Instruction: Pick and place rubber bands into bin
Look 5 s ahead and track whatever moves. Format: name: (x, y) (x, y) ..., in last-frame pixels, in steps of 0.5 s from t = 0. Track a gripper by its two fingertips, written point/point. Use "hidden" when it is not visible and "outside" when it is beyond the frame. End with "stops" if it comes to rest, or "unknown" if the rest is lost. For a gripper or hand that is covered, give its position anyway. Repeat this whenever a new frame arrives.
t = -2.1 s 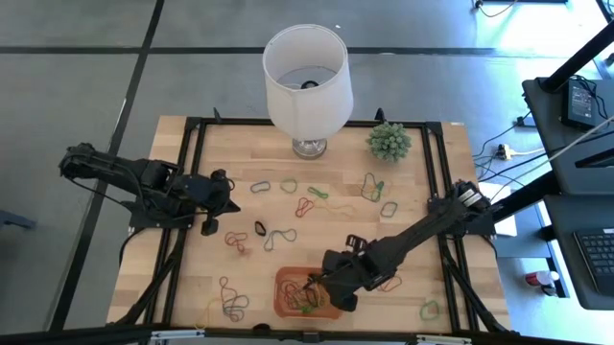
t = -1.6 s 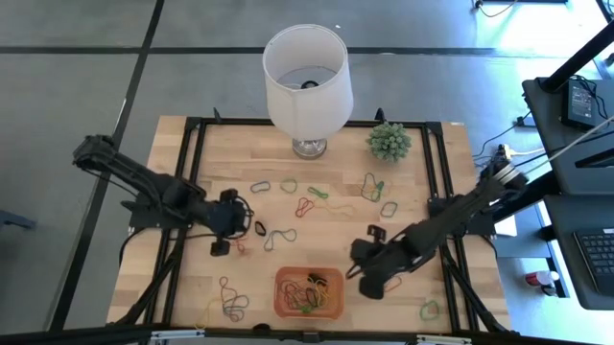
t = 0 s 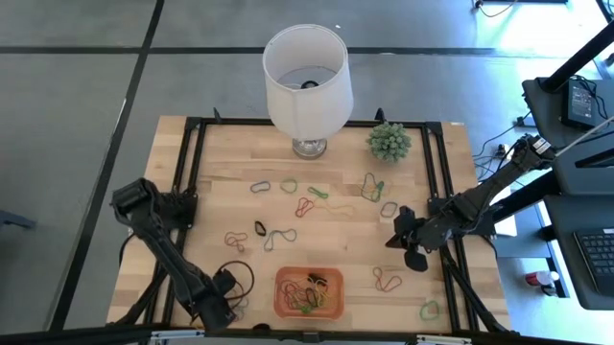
yellow rubber band: (207, 313) (204, 315) hidden hidden (312, 296) hidden hidden (303, 292) stops
robot's left gripper: (212, 299)/(217, 307) (211, 302)/(212, 302) (214, 293)/(214, 293) (271, 263)/(271, 263) (301, 275)/(301, 275) (294, 287)/(294, 287) (293, 286)/(293, 294) (299, 259)/(299, 261) (285, 226)/(285, 226) (250, 203)/(250, 203) (238, 189)/(238, 189)
robot's right gripper: (386, 247)/(386, 247) (385, 249)/(385, 248) (385, 249)/(385, 248) (385, 249)/(384, 248) (385, 249)/(384, 248) (385, 249)/(384, 248) (385, 249)/(384, 248) (384, 249)/(384, 248) (374, 231)/(374, 230) (389, 203)/(390, 203) (394, 208)/(395, 209)

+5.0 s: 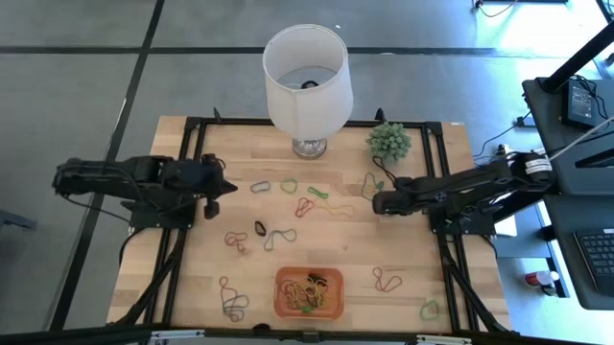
gray rubber band: (389, 209) (389, 209) (389, 209) hidden hidden (323, 236) hidden hidden hidden hidden (299, 298)
robot's left gripper: (238, 189)/(238, 189) (239, 190)/(239, 190) (239, 190)/(239, 190) (239, 190)/(239, 190) (240, 189)/(240, 189) (244, 194)/(244, 194) (254, 196)/(254, 196) (254, 201)/(254, 201) (253, 201)/(253, 201) (252, 204)/(252, 204) (248, 230)/(248, 230)
robot's right gripper: (394, 208)/(395, 209) (391, 209)/(394, 210) (393, 209)/(398, 209) (394, 212)/(398, 212) (381, 207)/(381, 207) (340, 224)/(340, 224) (303, 272)/(303, 272) (301, 289)/(302, 288) (294, 296)/(299, 286) (300, 290)/(306, 281) (338, 280)/(339, 280)

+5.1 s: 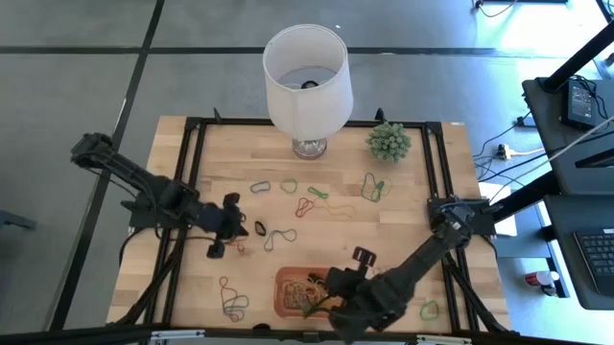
robot's left gripper: (249, 235)/(249, 235) (251, 253)/(251, 253) (236, 231)/(239, 235) (231, 234)/(241, 239) (230, 244)/(231, 244) (252, 248)/(252, 248) (276, 254)/(276, 254) (296, 278)/(296, 278) (289, 272)/(289, 272) (299, 284)/(299, 285) (287, 266)/(287, 266)
robot's right gripper: (340, 279)/(340, 279) (368, 275)/(368, 275) (376, 274)/(376, 274) (376, 274)/(376, 274) (376, 275)/(376, 274) (376, 274)/(376, 274) (377, 274)/(377, 273) (377, 274)/(377, 273) (376, 274)/(376, 273) (378, 275)/(379, 274) (397, 277)/(397, 277)

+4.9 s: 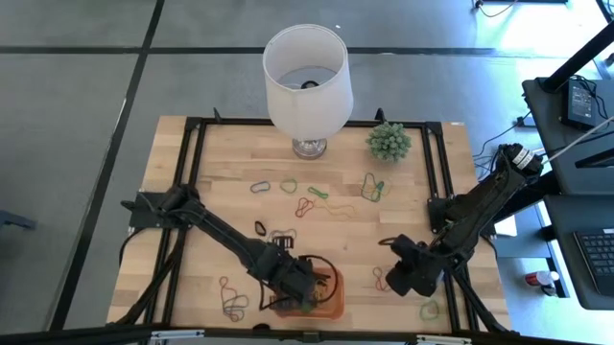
robot's left gripper: (290, 274)/(290, 274) (271, 246)/(271, 246) (252, 229)/(252, 229) (250, 226)/(250, 227) (252, 227)/(252, 227) (253, 225)/(253, 226) (254, 226)/(254, 226) (254, 226)/(254, 226) (256, 222)/(256, 222) (253, 222)/(253, 222) (247, 217)/(247, 217)
robot's right gripper: (393, 274)/(393, 274) (422, 299)/(422, 299) (429, 309)/(430, 305) (430, 310)/(430, 303) (432, 304)/(432, 303) (420, 302)/(420, 302) (425, 302)/(425, 298) (429, 311)/(428, 304) (429, 308)/(428, 302) (417, 312)/(417, 312) (366, 293)/(366, 293)

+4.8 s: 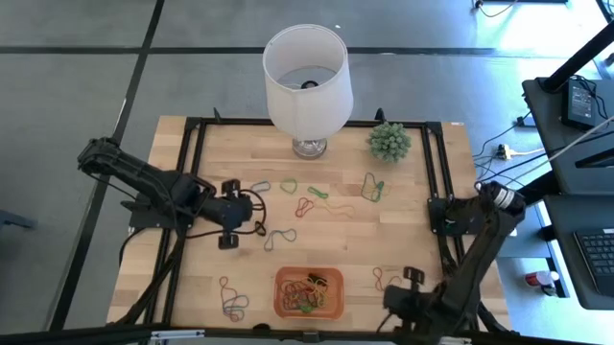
robot's left gripper: (250, 219)/(250, 219) (240, 214)/(240, 214) (232, 211)/(232, 211) (231, 212)/(231, 212) (237, 212)/(237, 212) (245, 206)/(245, 206) (256, 186)/(257, 188) (251, 183)/(254, 187) (252, 189)/(252, 189) (268, 189)/(268, 189) (308, 243)/(308, 243)
robot's right gripper: (391, 305)/(391, 305) (328, 286)/(328, 286) (324, 302)/(325, 300) (323, 298)/(324, 290) (330, 269)/(330, 269) (353, 242)/(353, 242) (373, 219)/(373, 219) (369, 210)/(370, 209) (369, 210)/(369, 208) (371, 210)/(371, 209) (383, 221)/(383, 220)

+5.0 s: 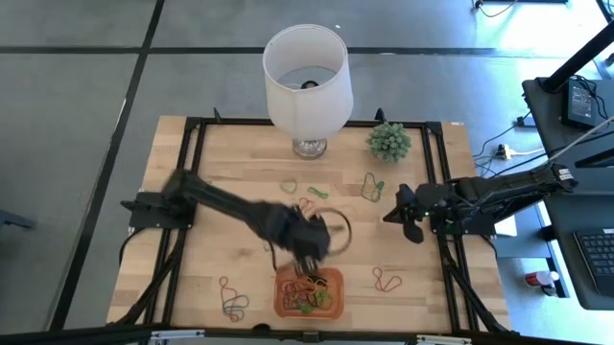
robot's left gripper: (308, 243)/(308, 243) (309, 285)/(309, 285) (297, 287)/(299, 293) (293, 251)/(294, 254) (288, 209)/(288, 209) (260, 201)/(260, 201) (254, 201)/(254, 201) (260, 199)/(260, 199) stops
robot's right gripper: (383, 221)/(383, 220) (384, 221)/(384, 221) (384, 221)/(384, 221) (379, 216)/(379, 215) (365, 195)/(366, 192) (365, 185)/(371, 180) (370, 194)/(375, 189) (374, 189)/(376, 186) (375, 181)/(375, 181) (383, 177)/(383, 177) (374, 181)/(374, 181)

